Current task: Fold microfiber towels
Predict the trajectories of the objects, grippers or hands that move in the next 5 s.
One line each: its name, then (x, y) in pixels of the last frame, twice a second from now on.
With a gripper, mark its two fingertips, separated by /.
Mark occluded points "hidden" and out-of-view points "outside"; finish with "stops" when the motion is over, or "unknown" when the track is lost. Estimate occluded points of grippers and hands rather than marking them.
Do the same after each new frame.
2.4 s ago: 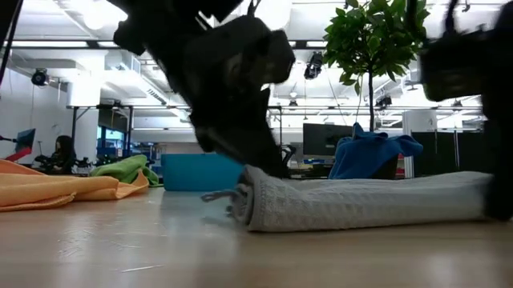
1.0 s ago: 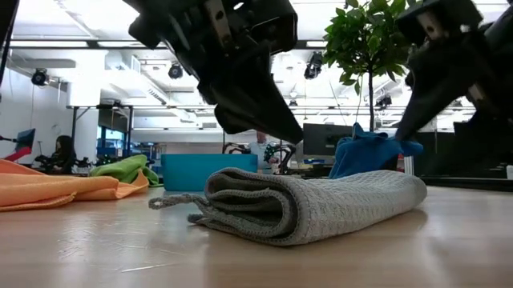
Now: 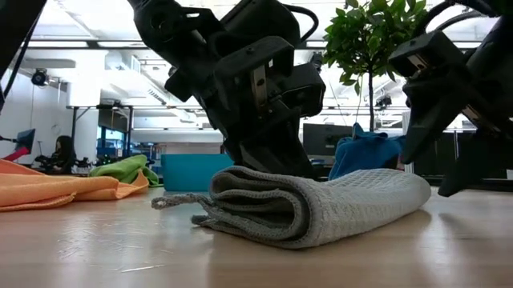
gray waffle towel: (313, 206) (311, 205) (309, 203) (303, 198) (285, 161) (271, 106) (273, 82) (274, 58) (269, 49) (260, 52) (241, 52)
robot's left gripper: (300, 257)/(300, 257) (299, 258)/(299, 258) (298, 259)/(298, 259) (310, 223)/(310, 223) (280, 77)/(280, 77) (226, 49)/(226, 49) (230, 21)/(226, 10) outside outside outside outside
robot's right gripper: (403, 174)/(439, 203) (374, 192)/(411, 224) (367, 184)/(385, 204) (376, 195)/(378, 197) (346, 135)/(346, 136) outside outside outside outside outside (278, 15)/(278, 15)

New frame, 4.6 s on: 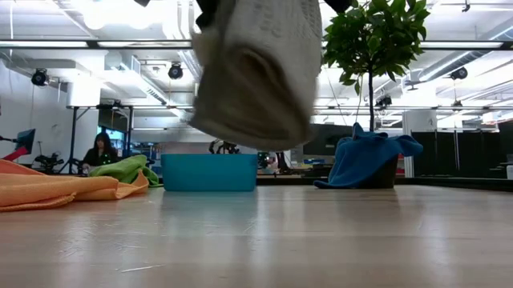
gray waffle towel: (258, 52) (236, 52) (289, 72) (279, 74) (287, 81) (286, 84) (286, 82) (291, 78) (290, 74) (289, 71) (267, 65)
robot's left gripper: outside outside (255, 4)/outside outside outside outside outside (266, 34)/outside (264, 20)/outside (281, 16)/outside (260, 3)/(260, 2)
robot's right gripper: (282, 2)/(282, 3) (279, 11)/(279, 12) outside outside (301, 20)/(301, 21) (291, 16)/(292, 16) (287, 13)/(287, 13) outside outside outside outside

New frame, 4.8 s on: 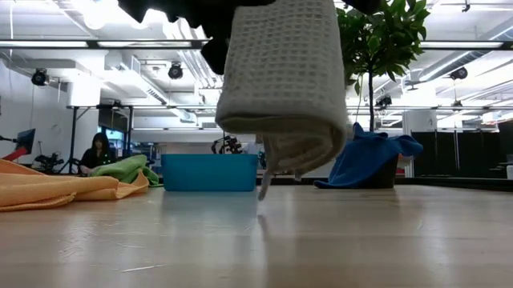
gray waffle towel: (284, 70) (241, 57) (221, 78) (220, 125) (231, 159) (224, 164) (222, 165) hidden hidden hidden hidden
robot's left gripper: (271, 7)/(270, 4) (234, 13)/(234, 12) (213, 40)/(213, 40) (224, 105)/(224, 104) (235, 151)/(235, 150) (230, 155)/(230, 154) (229, 149)/(233, 143) (231, 145)/(231, 145) (231, 178)/(231, 178) (230, 160)/(230, 160) (222, 169)/(222, 169)
robot's right gripper: outside outside outside outside outside/(296, 1) outside/(290, 18) outside/(288, 15) outside/(287, 11) outside/(286, 9) outside/(287, 4) outside/(286, 4)

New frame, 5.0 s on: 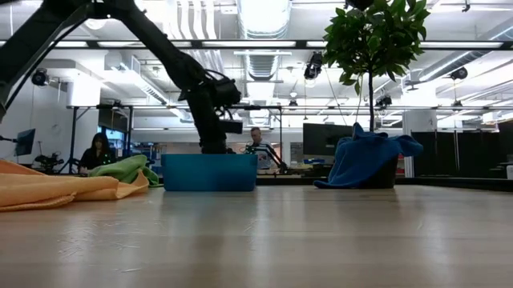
orange microfiber towel: (54, 187) (54, 187) (54, 187) (54, 187) (54, 187) (54, 187) (85, 175) (105, 170) (115, 170) (124, 169) (147, 157)
robot's left gripper: (222, 169)/(222, 169) (215, 136)/(215, 136) (170, 95)/(170, 95) (145, 131)/(139, 127) (149, 168)/(137, 169) (133, 176)/(132, 175) (154, 96)/(154, 96) (185, 58)/(185, 58) (198, 59)/(198, 59) (192, 44)/(192, 44) (182, 16)/(182, 16)
robot's right gripper: outside/(286, 4) outside/(286, 4) outside/(289, 3) outside outside outside outside (202, 18)/(213, 30) (185, 55)/(203, 65) (186, 88)/(203, 96) (161, 124)/(174, 132)

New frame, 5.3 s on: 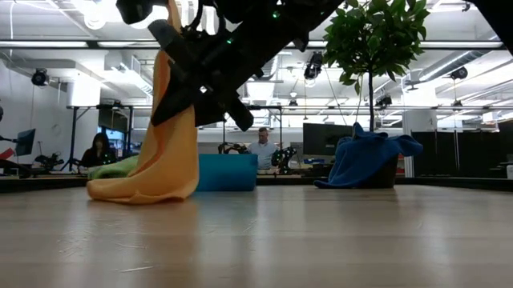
orange microfiber towel: (160, 146) (155, 134) (150, 126) (147, 116) (151, 106) (185, 91) (256, 86) (273, 116) (261, 153) (271, 177) (281, 200)
robot's left gripper: (172, 6)/(172, 6) outside outside outside outside outside outside outside outside (132, 137)/(132, 137) (150, 164)/(150, 164)
robot's right gripper: (156, 127)/(167, 134) (150, 125)/(157, 131) (149, 125)/(151, 127) (156, 132)/(158, 133) (162, 133)/(162, 133) (240, 40)/(240, 40) (372, 11)/(372, 11) outside outside (443, 140)/(443, 140) (408, 146)/(408, 146)

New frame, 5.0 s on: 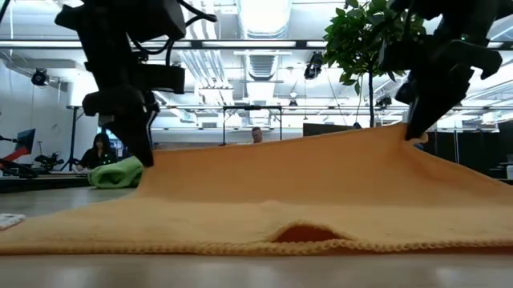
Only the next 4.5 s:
orange microfiber towel: (281, 200) (283, 194) (286, 186) (292, 176) (296, 170) (289, 171) (280, 174) (274, 189) (269, 210) (269, 214)
robot's left gripper: (150, 164)/(150, 164) (160, 142)/(160, 142) (157, 127)/(157, 127) (141, 105)/(141, 105) (123, 89)/(123, 89) (91, 89)/(91, 89) (48, 122)/(48, 122) (47, 125)/(47, 125) (56, 139)/(28, 126) (81, 146)/(54, 133)
robot's right gripper: (408, 146)/(408, 146) (419, 149)/(419, 149) (433, 145)/(433, 145) (442, 108)/(442, 108) outside outside outside outside outside outside

